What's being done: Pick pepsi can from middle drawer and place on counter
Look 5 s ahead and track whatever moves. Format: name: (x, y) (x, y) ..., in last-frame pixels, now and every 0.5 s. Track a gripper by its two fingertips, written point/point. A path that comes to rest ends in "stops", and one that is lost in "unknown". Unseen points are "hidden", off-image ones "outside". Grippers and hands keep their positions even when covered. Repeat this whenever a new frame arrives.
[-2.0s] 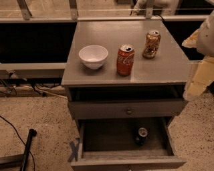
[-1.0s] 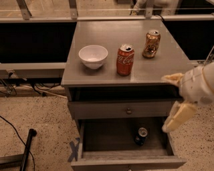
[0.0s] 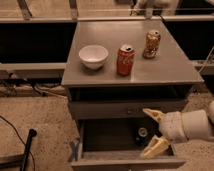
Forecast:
robot gripper: (143, 110)/(141, 157) (154, 119)/(144, 164) (165, 127)/(146, 170) (166, 127)/(149, 170) (167, 129)/(153, 166) (165, 130)/(151, 165) (164, 130)/(149, 165) (156, 130)/(143, 159) (152, 129)/(140, 155) (155, 126)/(143, 149) (154, 126)/(142, 146)

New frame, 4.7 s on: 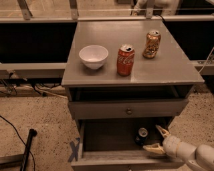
blue pepsi can: (141, 137) (141, 137) (141, 137) (143, 135) (145, 134) (154, 129) (163, 124) (171, 118) (176, 109) (178, 97) (173, 77)
robot gripper: (156, 126)/(143, 147) (152, 126)/(141, 145) (149, 126)/(138, 142) (149, 127)/(139, 139) (150, 127)/(140, 135) (158, 121)/(151, 132) (166, 114)/(161, 129) (174, 107)/(170, 124) (179, 97)/(176, 116) (181, 84)/(179, 104) (176, 62)/(174, 84)

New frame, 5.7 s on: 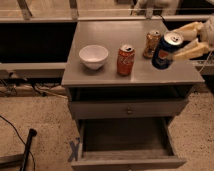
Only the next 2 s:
blue pepsi can: (167, 50) (166, 46) (172, 48) (172, 53) (172, 55)
robot gripper: (168, 34)/(168, 58) (167, 32)/(166, 51) (173, 37)/(171, 51) (174, 42)/(171, 56) (174, 45)/(171, 58)

